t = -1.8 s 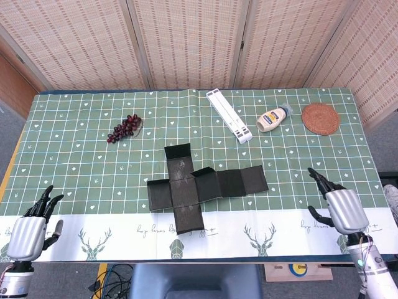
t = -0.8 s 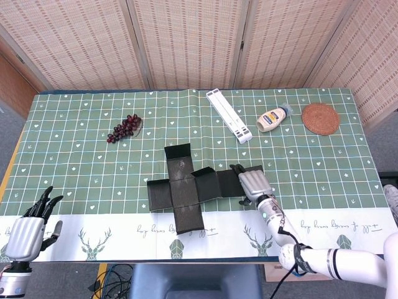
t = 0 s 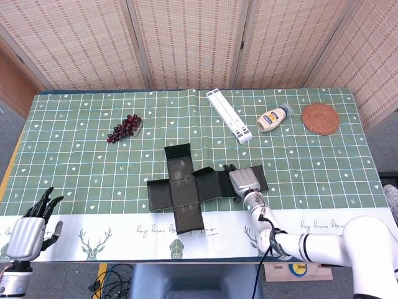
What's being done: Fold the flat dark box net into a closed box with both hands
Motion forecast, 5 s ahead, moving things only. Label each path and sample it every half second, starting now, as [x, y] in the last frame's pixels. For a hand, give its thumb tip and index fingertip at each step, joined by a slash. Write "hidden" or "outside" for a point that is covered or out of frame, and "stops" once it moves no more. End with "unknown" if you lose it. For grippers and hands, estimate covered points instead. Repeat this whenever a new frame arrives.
dark cardboard box net: [200, 187] [199, 186] [199, 185] [199, 185] [198, 187] [198, 188] [198, 189] [199, 191] [201, 195] [204, 198] [205, 200]
left robot hand: [61, 222]/[63, 197] [62, 218]/[65, 194] [92, 192]/[101, 175] [122, 188]/[137, 156] [134, 187]/[151, 157] [140, 190]/[157, 161] [145, 194]/[163, 164] [152, 200]/[170, 166] [165, 209]/[179, 172] [179, 219]/[190, 179] [184, 225]/[195, 184]
right robot hand: [234, 199]/[224, 166] [231, 198]/[221, 167] [231, 198]/[221, 166] [231, 198]/[221, 166] [230, 198]/[220, 167] [229, 199]/[219, 168] [229, 200]/[219, 169] [228, 200]/[217, 170] [226, 199]/[213, 171] [221, 197]/[206, 174] [219, 198]/[203, 178]

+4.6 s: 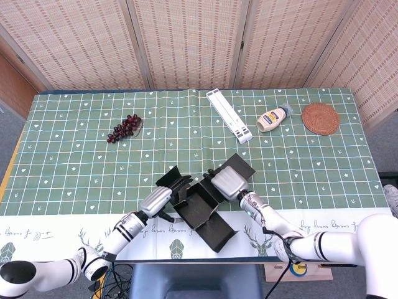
dark cardboard box net: [205, 199] [205, 201] [206, 203] [205, 206] [205, 209] [204, 209] [201, 205] [194, 197] [179, 186] [170, 172] [166, 169]
left robot hand: [182, 221]/[193, 180] [185, 226]/[195, 185] [188, 231]/[197, 189] [191, 235]/[195, 195] [190, 237]/[193, 199] [188, 234]/[191, 198] [185, 228]/[187, 193] [179, 221]/[179, 186] [167, 209]/[163, 175] [160, 196]/[154, 164] [157, 192]/[151, 160]
right robot hand: [220, 197]/[204, 175] [219, 198]/[203, 179] [217, 200]/[201, 183] [213, 202]/[198, 187] [211, 204]/[190, 186] [211, 206]/[183, 183] [212, 208]/[183, 181] [215, 209]/[189, 180] [227, 201]/[207, 169] [235, 201]/[216, 167] [221, 200]/[204, 169]

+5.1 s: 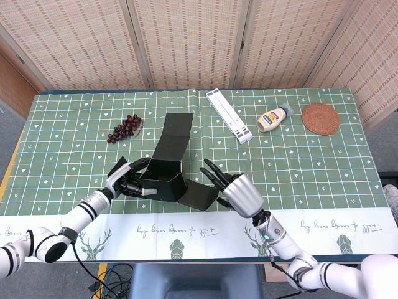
dark cardboard box net: [165, 169] [160, 167] [160, 170] [162, 173] [164, 174] [168, 177] [172, 181] [175, 184] stops
left robot hand: [156, 191]/[150, 159] [151, 188]/[146, 157] [152, 191]/[147, 160] [154, 201]/[149, 167] [155, 204]/[150, 169] [159, 208]/[157, 173] [163, 213]/[164, 178] [166, 216]/[168, 180] [167, 218]/[171, 181] stops
right robot hand: [218, 199]/[200, 169] [209, 202]/[193, 172] [201, 201]/[185, 172] [198, 203]/[179, 175] [196, 203]/[176, 176] [190, 205]/[170, 180] [184, 208]/[166, 188] [182, 212]/[164, 194] [183, 214]/[165, 199] [185, 215]/[170, 201] [186, 215]/[175, 204]

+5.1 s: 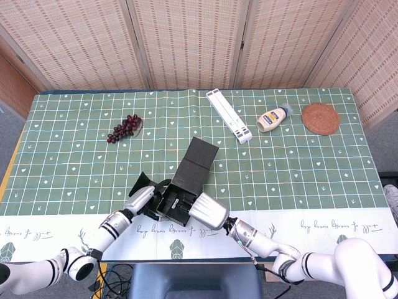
left robot hand: [168, 219]/[172, 181] [168, 219]/[172, 182] [170, 219]/[172, 184] [170, 219]/[172, 185] [171, 220]/[174, 186] [170, 218]/[174, 183] [163, 216]/[165, 175] [149, 214]/[149, 170] [141, 217]/[139, 172] [139, 218]/[136, 173] [138, 220]/[135, 175]
right robot hand: [186, 216]/[176, 205] [186, 216]/[177, 207] [186, 217]/[178, 209] [186, 218]/[178, 211] [187, 219]/[182, 212] [192, 218]/[178, 206] [210, 212]/[190, 194] [224, 205]/[205, 184] [214, 197]/[197, 176] [201, 192]/[187, 166] [208, 214]/[199, 175]

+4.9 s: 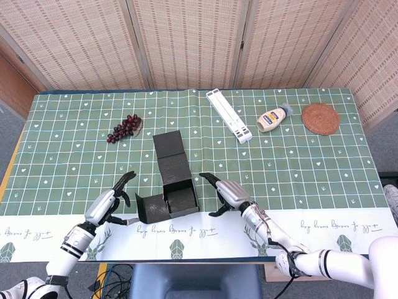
dark cardboard box net: [172, 183] [172, 183] [168, 184] [168, 172] [185, 156] [184, 160] [177, 164] [172, 166] [170, 170] [168, 174] [166, 175]
left robot hand: [139, 220]/[136, 174] [136, 220]/[132, 175] [132, 219]/[126, 173] [114, 204]/[103, 158] [101, 191]/[85, 150] [125, 193]/[114, 152] [147, 199]/[143, 160] [153, 203]/[156, 167] [154, 207]/[164, 180] [158, 210]/[170, 191] [159, 212]/[170, 196]
right robot hand: [210, 214]/[200, 174] [200, 215]/[197, 175] [189, 214]/[187, 175] [187, 202]/[193, 168] [197, 192]/[211, 161] [193, 199]/[207, 166] [183, 205]/[195, 170] [179, 208]/[189, 173] [179, 210]/[187, 175] [179, 211]/[185, 177] [179, 212]/[183, 178]

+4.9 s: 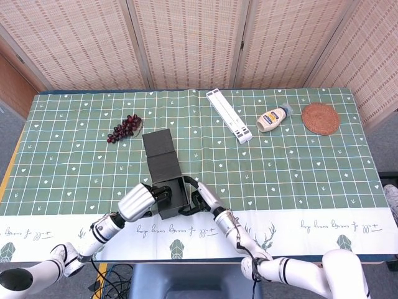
dark cardboard box net: [166, 175] [164, 176] [166, 179] [168, 181] [167, 184] [166, 184] [166, 184] [170, 181] stops
left robot hand: [159, 212]/[170, 195] [160, 214]/[170, 199] [160, 217]/[170, 202] [161, 221]/[170, 205] [163, 222]/[173, 210] [163, 223]/[176, 213] [163, 223]/[176, 213] [158, 219]/[171, 204] [148, 217]/[157, 194] [138, 218]/[145, 186] [142, 228]/[145, 186]
right robot hand: [179, 212]/[183, 178] [180, 213]/[182, 179] [181, 215]/[184, 182] [183, 218]/[185, 184] [183, 221]/[185, 187] [183, 222]/[184, 187] [182, 222]/[184, 188] [184, 219]/[187, 185] [182, 217]/[185, 181] [181, 215]/[183, 180] [190, 217]/[190, 178]

